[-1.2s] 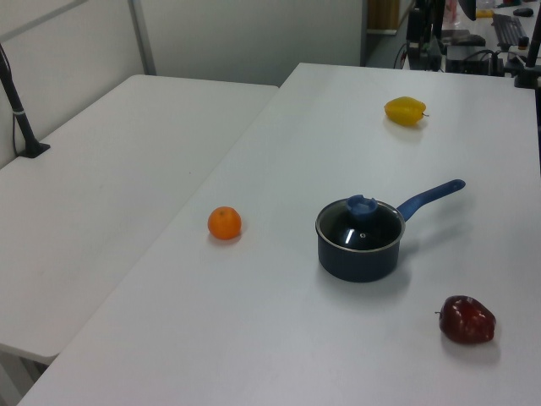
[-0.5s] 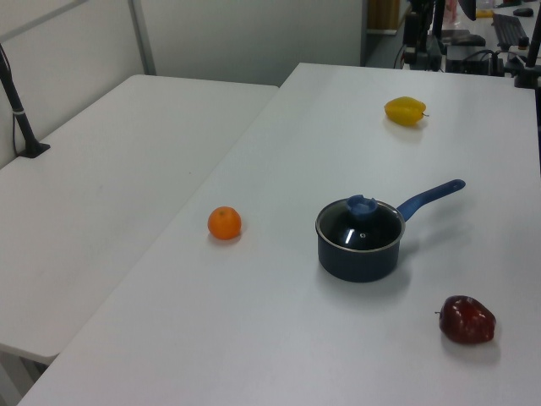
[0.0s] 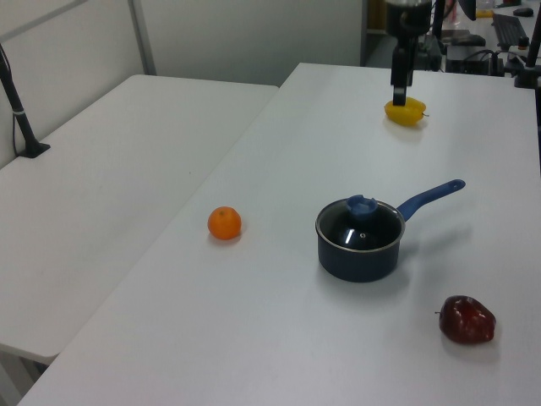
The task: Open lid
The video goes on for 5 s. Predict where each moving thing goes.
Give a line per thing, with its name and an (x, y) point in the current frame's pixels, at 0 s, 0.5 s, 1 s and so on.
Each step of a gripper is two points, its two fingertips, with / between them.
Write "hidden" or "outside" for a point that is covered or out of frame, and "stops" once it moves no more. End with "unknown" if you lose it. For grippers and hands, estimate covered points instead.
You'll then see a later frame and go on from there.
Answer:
glass lid with blue knob: (360, 222) (360, 222) (360, 222) (360, 222) (360, 222) (361, 219) (360, 214) (367, 175) (375, 134) (381, 158) (381, 170)
gripper: (405, 90)/(398, 108) (394, 148)/(385, 171) (379, 174)/(370, 198) (373, 190)/(361, 215) (371, 193)/(360, 215) (369, 197)/(361, 214) (367, 189)/(358, 206) (364, 156)/(354, 170) (381, 113)/(371, 126) (386, 142)/(377, 154) (387, 152)/(378, 164)

